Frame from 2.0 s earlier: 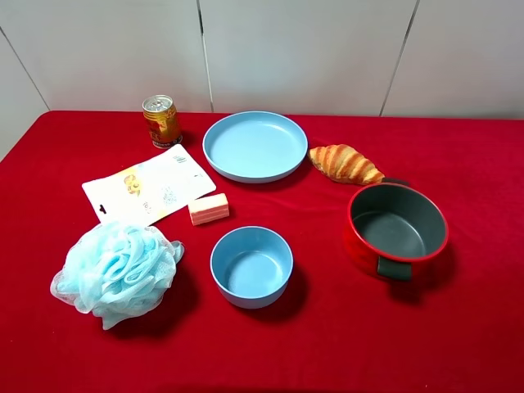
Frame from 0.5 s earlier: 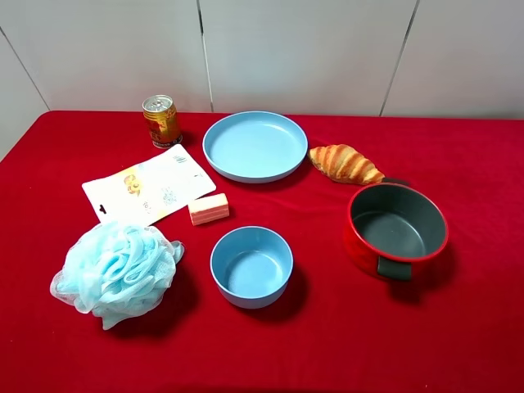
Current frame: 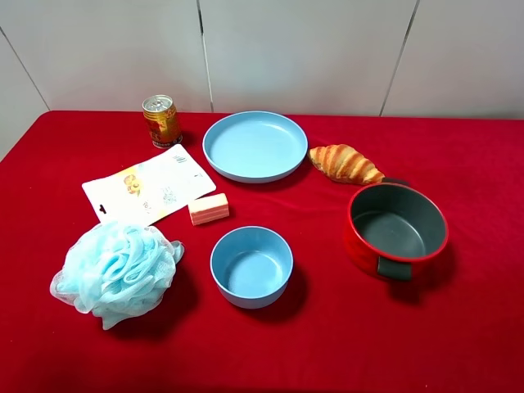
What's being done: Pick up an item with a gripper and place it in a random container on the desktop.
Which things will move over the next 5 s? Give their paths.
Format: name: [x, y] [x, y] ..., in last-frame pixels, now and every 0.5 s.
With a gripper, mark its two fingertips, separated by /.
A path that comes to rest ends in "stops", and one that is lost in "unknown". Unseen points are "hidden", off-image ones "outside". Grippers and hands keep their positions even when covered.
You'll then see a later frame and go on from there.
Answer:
black robot gripper: outside [29, 155]/[32, 144] [94, 153]/[97, 143] [151, 172]/[152, 159] [185, 203]/[183, 184] [206, 221]/[200, 195] [219, 234]/[210, 201] [220, 231]/[211, 202] [218, 222]/[213, 205] [218, 221]/[213, 205] [218, 209]/[213, 194]

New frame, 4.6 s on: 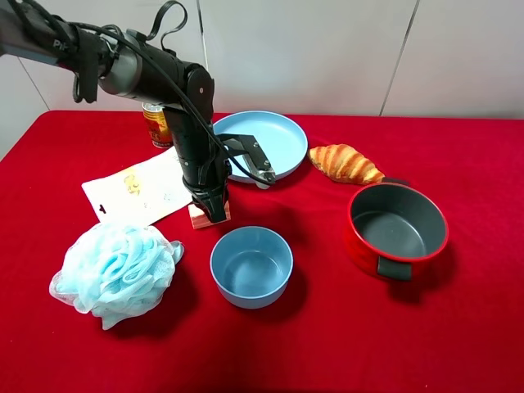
pink layered cake slice: [210, 213] [210, 200] [213, 191] [225, 203] [246, 224] [258, 237] [259, 240] [255, 251] [251, 261] stops
black robot gripper: [218, 221]/[213, 205] [218, 207]/[213, 192] [220, 198]/[216, 183] [233, 211]/[229, 195] [257, 236]/[252, 217] [270, 249]/[265, 230] [272, 251]/[267, 232] [276, 262]/[266, 226] [281, 267]/[267, 216] [285, 240]/[269, 191] [258, 215]/[239, 162]

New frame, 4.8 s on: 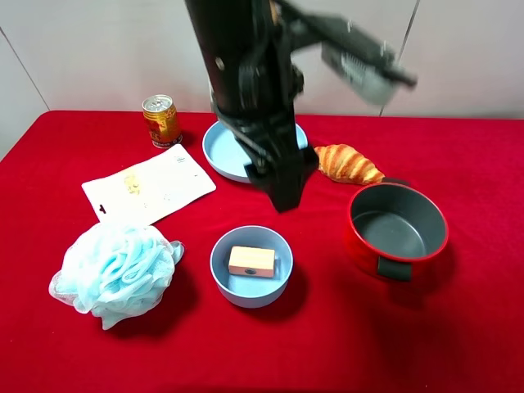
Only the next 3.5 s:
black robot gripper: [287, 210]/[271, 165] [213, 221]/[190, 156] [139, 232]/[110, 146] [97, 237]/[65, 141] outside outside outside outside

